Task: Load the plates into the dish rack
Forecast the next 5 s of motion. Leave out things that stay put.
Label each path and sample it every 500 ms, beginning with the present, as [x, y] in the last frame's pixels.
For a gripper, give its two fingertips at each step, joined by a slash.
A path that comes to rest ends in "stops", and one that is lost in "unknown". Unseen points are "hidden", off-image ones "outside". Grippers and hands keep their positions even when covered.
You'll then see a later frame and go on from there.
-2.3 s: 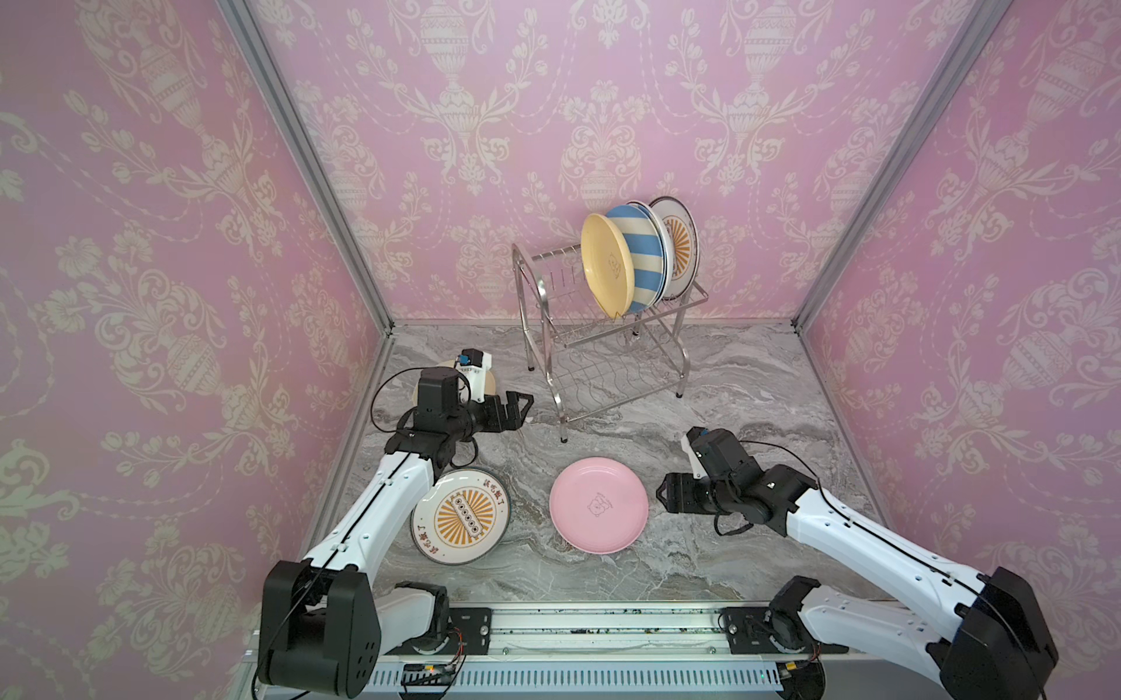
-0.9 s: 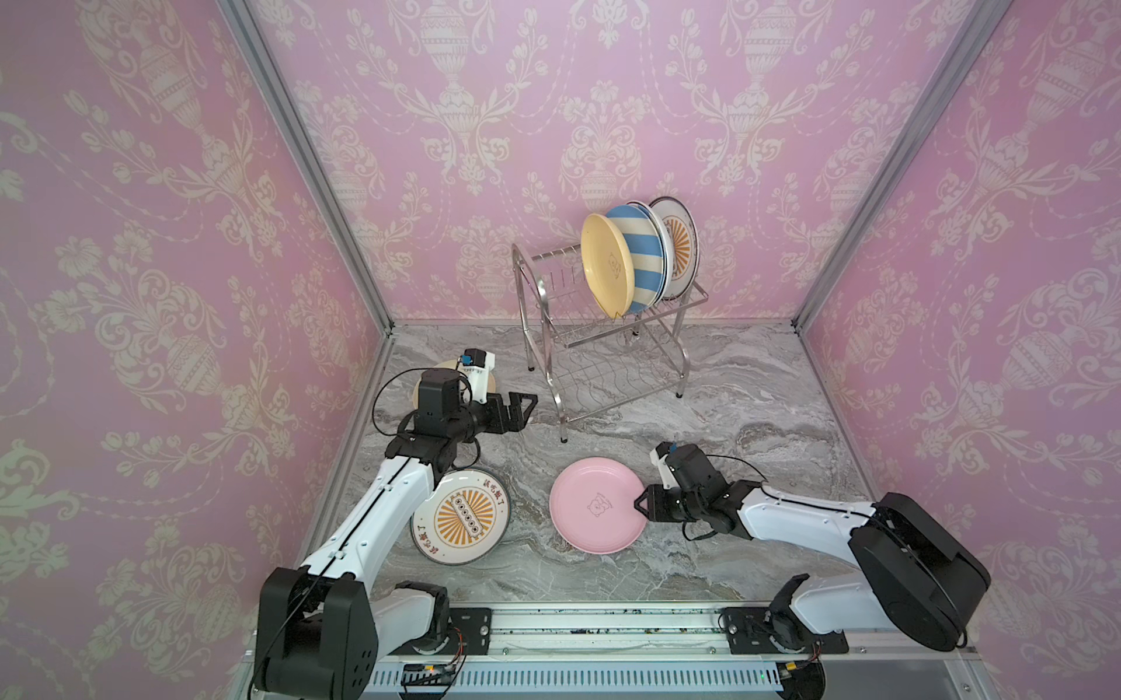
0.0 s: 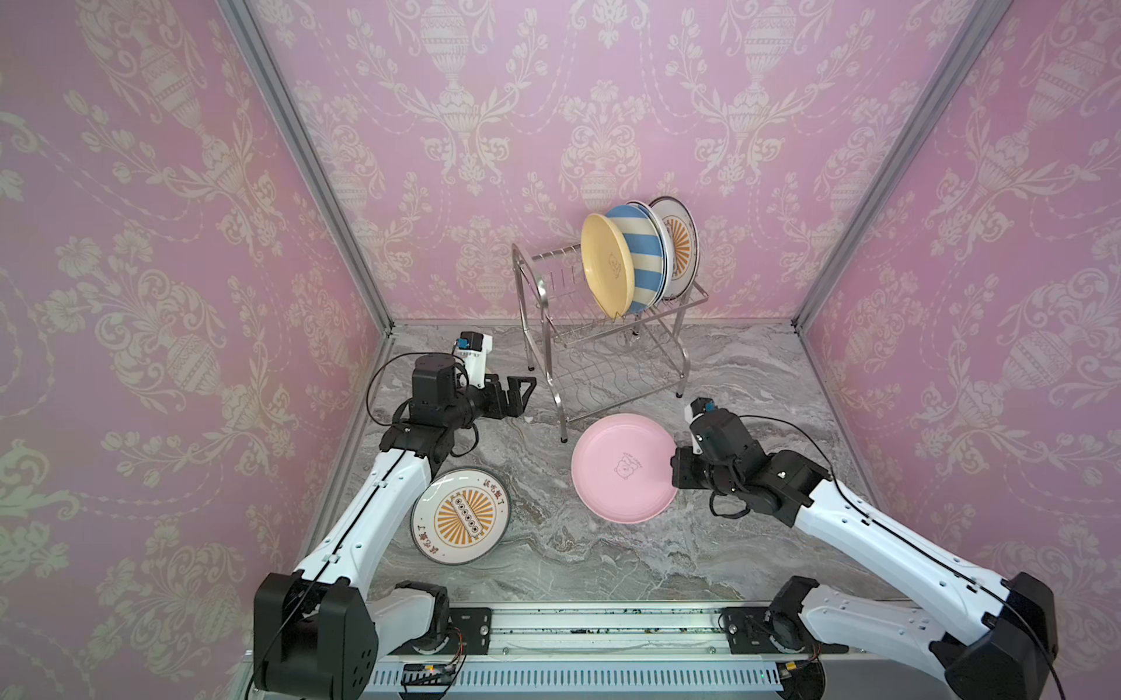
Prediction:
pink plate: [625, 467] [662, 338] [594, 252] [597, 240] [595, 245] [596, 252] [598, 258] [596, 262] stops
robot's left gripper: [498, 379]/[535, 382] [493, 343]/[533, 349] [494, 322]/[534, 330] [491, 331]/[530, 338] stops
robot's right gripper: [672, 461]/[674, 461] [723, 327]/[725, 327] [642, 235]/[645, 234] [628, 216]/[630, 216] [631, 231]/[633, 231] [629, 236]/[631, 236] [625, 240]/[628, 239] [620, 245]/[622, 244] [621, 250]/[624, 249] [613, 257]/[625, 252] [609, 251]/[639, 238]

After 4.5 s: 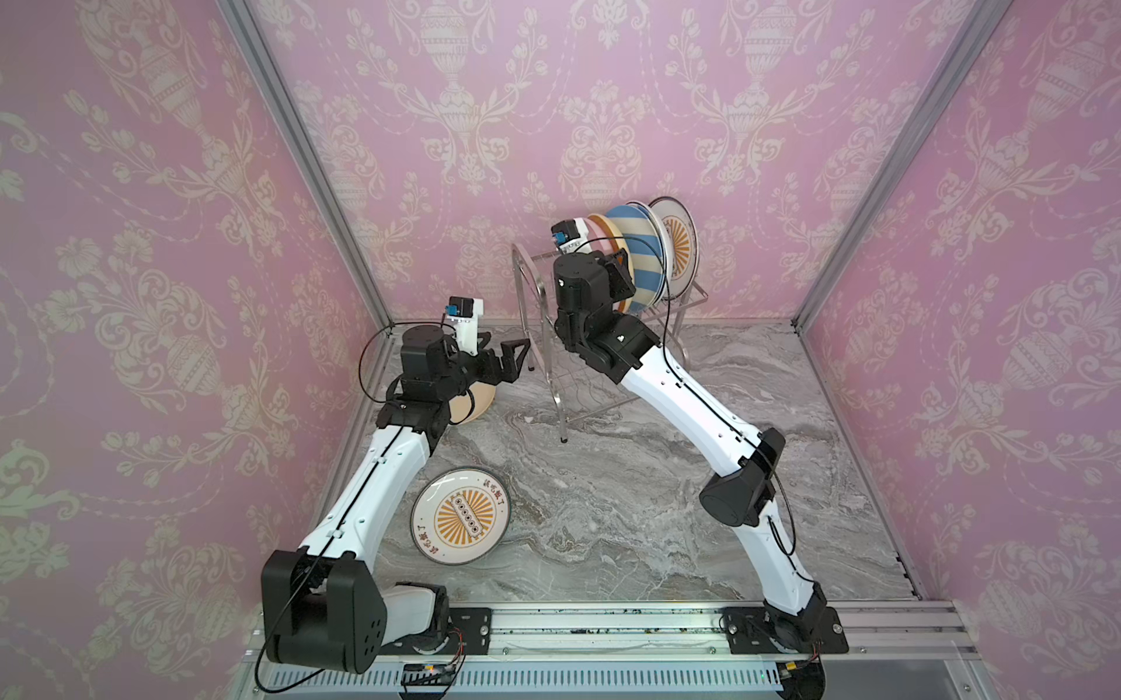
white plate with orange sunburst: [461, 514] [461, 514] [461, 514] [461, 514] [461, 514] [461, 514] [462, 515] [463, 516] [463, 519] [482, 502] [539, 449]
robot's left gripper: [490, 336]/[528, 343] [489, 338]/[527, 343] [463, 337]/[507, 337] [411, 381]/[457, 366] [406, 471]/[443, 441] [411, 483]/[442, 451] [417, 489]/[447, 456] [420, 489]/[450, 457] [421, 488]/[450, 455] [417, 474]/[447, 443] [421, 405]/[458, 382]
robot's right gripper: [613, 257]/[625, 252] [609, 251]/[639, 238] [630, 268]/[683, 251] [607, 401]/[643, 380] [533, 511]/[562, 495] [495, 514]/[518, 506] [492, 512]/[510, 507] [499, 506]/[508, 504] [503, 500]/[505, 500] [520, 480]/[522, 480] [579, 434]/[581, 433]

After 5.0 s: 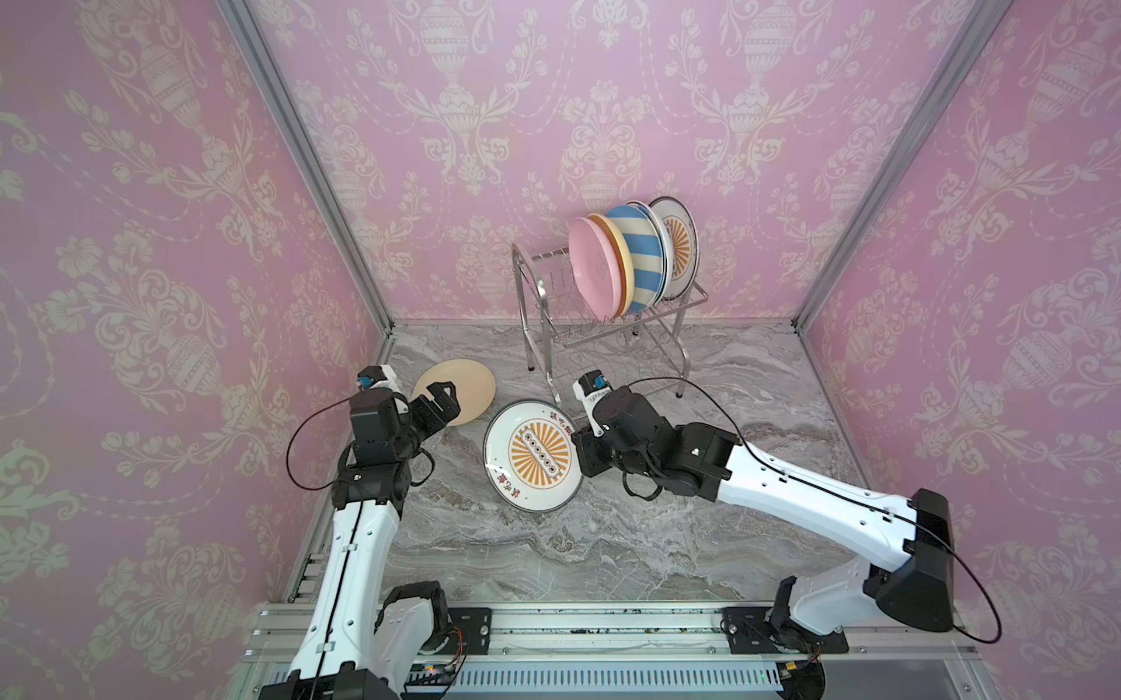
white plate with orange sunburst: [532, 455] [628, 360] [586, 280] [578, 245] [580, 245] [579, 252] [576, 252] [575, 256] [569, 266] [572, 268] [578, 258]
robot's left gripper: [417, 411]/[453, 386] [455, 346]/[491, 336] [476, 328]/[511, 330] [480, 333]/[515, 335] stops
robot's right gripper: [572, 437]/[575, 436] [680, 356]/[683, 354] [630, 274]/[633, 273] [601, 232]/[604, 231] [609, 236]/[611, 235] [605, 242]/[608, 241] [599, 242]/[602, 241] [600, 246]/[603, 245] [592, 263]/[594, 262] [594, 258]/[596, 257] [598, 242]/[601, 241]

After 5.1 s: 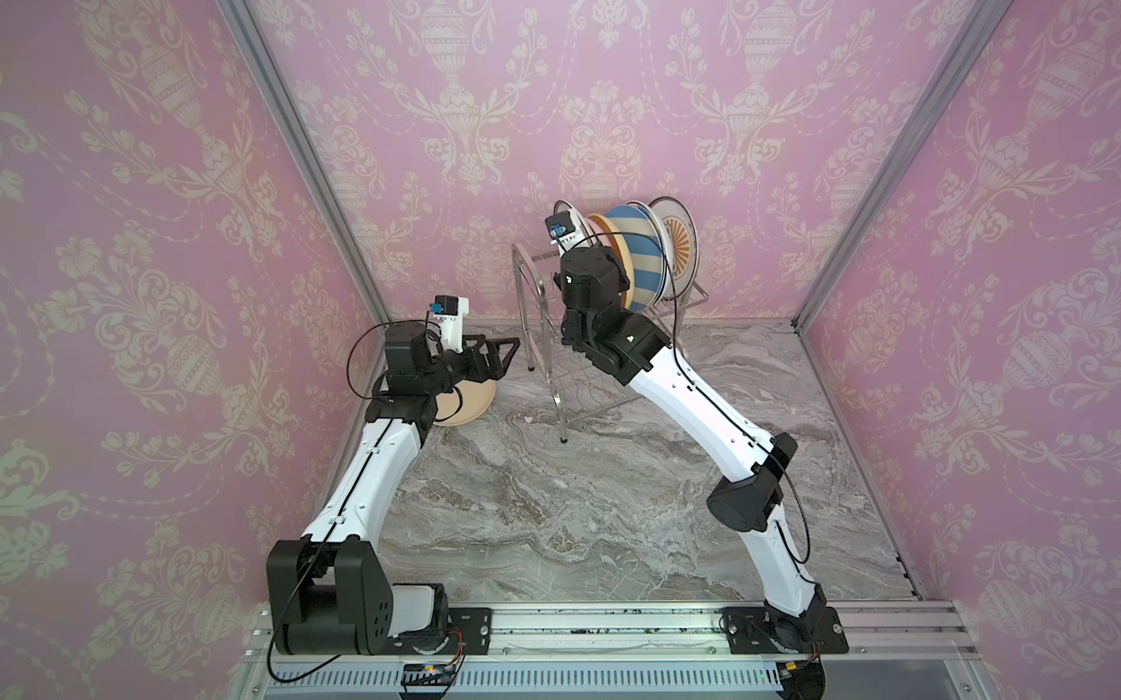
robot's left gripper: [484, 338]/[518, 342] [484, 338]/[518, 342] [484, 338]/[518, 342] [484, 338]/[518, 342] [483, 338]/[517, 342] [469, 336]/[504, 336] [434, 326]/[474, 318] [434, 322]/[474, 320] [448, 332]/[484, 334] [452, 335]/[487, 338] [458, 345]/[491, 347]
robot's right gripper: [599, 245]/[601, 244] [598, 253]/[601, 252] [602, 259]/[604, 259] [596, 270]/[607, 266] [593, 263]/[619, 254] [595, 263]/[630, 250] [657, 297]/[709, 286] [649, 440]/[686, 426] [620, 461]/[652, 447] [603, 446]/[634, 432] [597, 442]/[629, 428]

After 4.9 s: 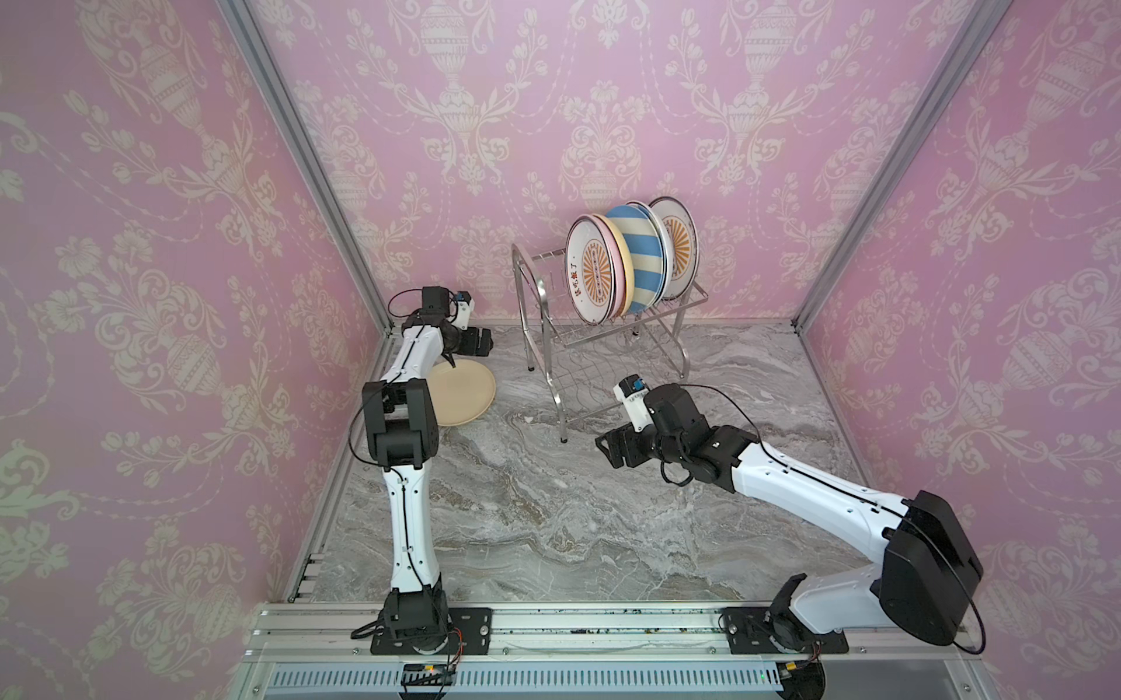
beige plate: [454, 392] [450, 392] [452, 430] [450, 430] [449, 429] [448, 430] [448, 433] [447, 440] [472, 427] [536, 389] [586, 345]
robot's left gripper: [456, 343]/[490, 345] [463, 369]/[496, 370] [458, 391]/[493, 388] [411, 388]/[452, 378] [412, 385]/[448, 374] [420, 392]/[455, 382] [424, 398]/[458, 385] [427, 402]/[460, 388] [421, 392]/[455, 376] [390, 330]/[431, 316] [437, 308]/[477, 302]
robot's right gripper: [597, 442]/[628, 427] [596, 445]/[627, 430] [591, 454]/[622, 435] [498, 460]/[530, 437] [473, 438]/[506, 428] [475, 442]/[501, 440] [477, 436]/[496, 439] [482, 438]/[488, 439] [490, 431]/[492, 431] [512, 414]/[515, 413] [658, 327]/[662, 325]

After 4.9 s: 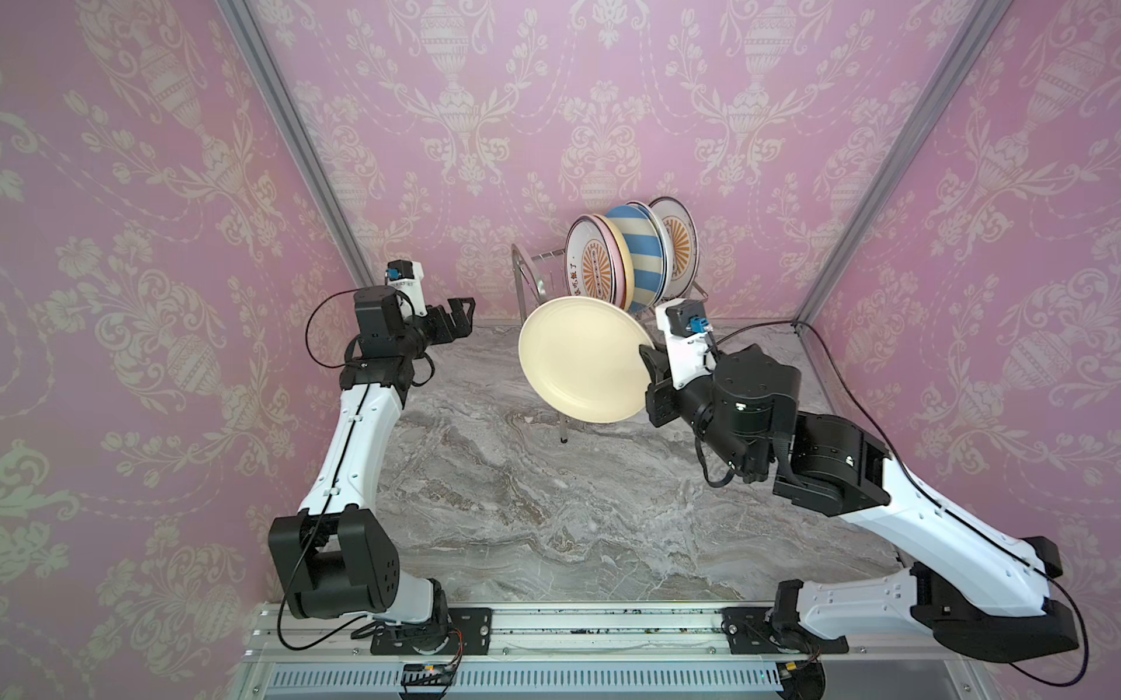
beige plate: [587, 359] [585, 291] [581, 235] [568, 258] [559, 269] [559, 270] [563, 271] [568, 271] stops
robot's left gripper: [432, 309]/[472, 302] [458, 317]/[497, 316] [466, 326]/[503, 328] [470, 323]/[506, 327] [471, 324]/[507, 328] [472, 329]/[507, 333] [472, 328]/[507, 331] [473, 326]/[507, 329] [474, 326]/[508, 329] [473, 329]/[508, 332] [430, 336]/[475, 332]
robot's right gripper: [639, 348]/[643, 346] [604, 258]/[608, 257] [618, 227]/[622, 226] [593, 254]/[596, 253] [587, 258]/[590, 257] [592, 260]/[596, 259] [596, 266]/[600, 265] [587, 273]/[601, 268] [574, 279]/[607, 266] [581, 269]/[628, 253] [731, 330]/[793, 328]

